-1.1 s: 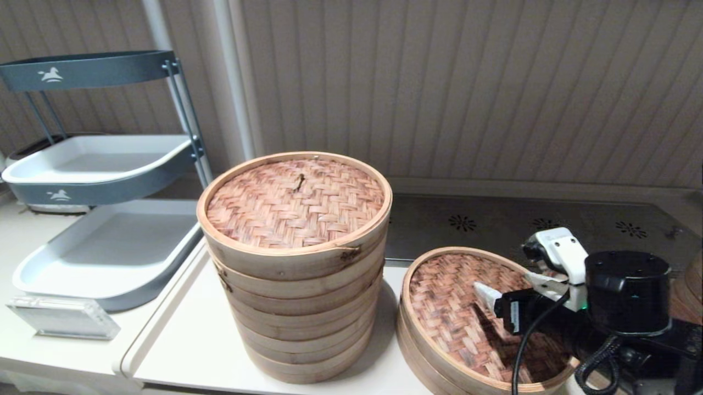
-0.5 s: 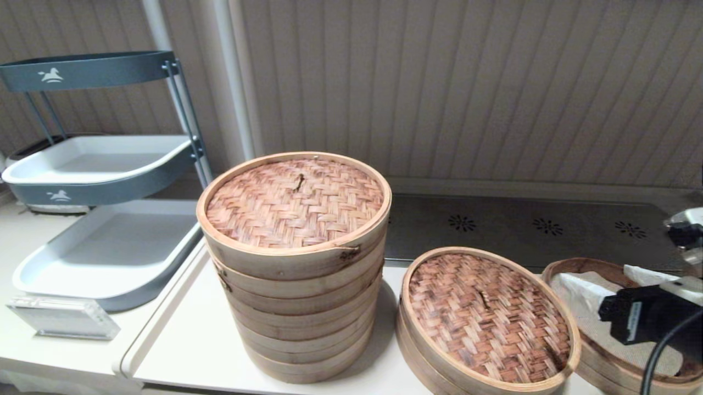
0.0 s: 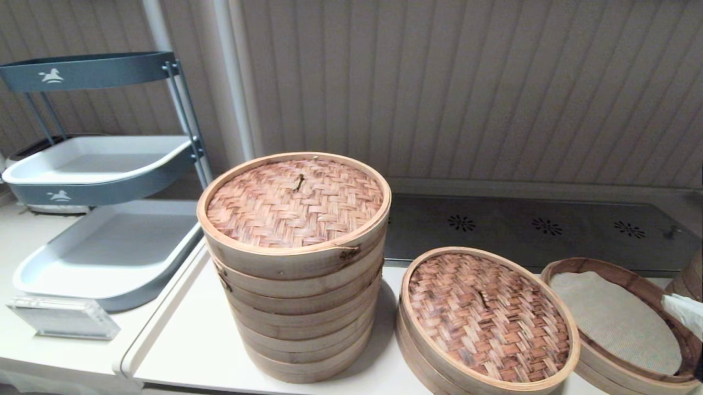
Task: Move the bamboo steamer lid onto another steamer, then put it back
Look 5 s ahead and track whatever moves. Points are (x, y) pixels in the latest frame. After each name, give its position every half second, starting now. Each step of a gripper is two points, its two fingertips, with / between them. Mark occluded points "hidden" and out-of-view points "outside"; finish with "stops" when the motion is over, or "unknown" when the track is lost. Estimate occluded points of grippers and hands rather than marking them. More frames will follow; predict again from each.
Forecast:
robot's right gripper: (660, 298)/(668, 298) (693, 354)/(697, 354) outside outside outside outside outside stops

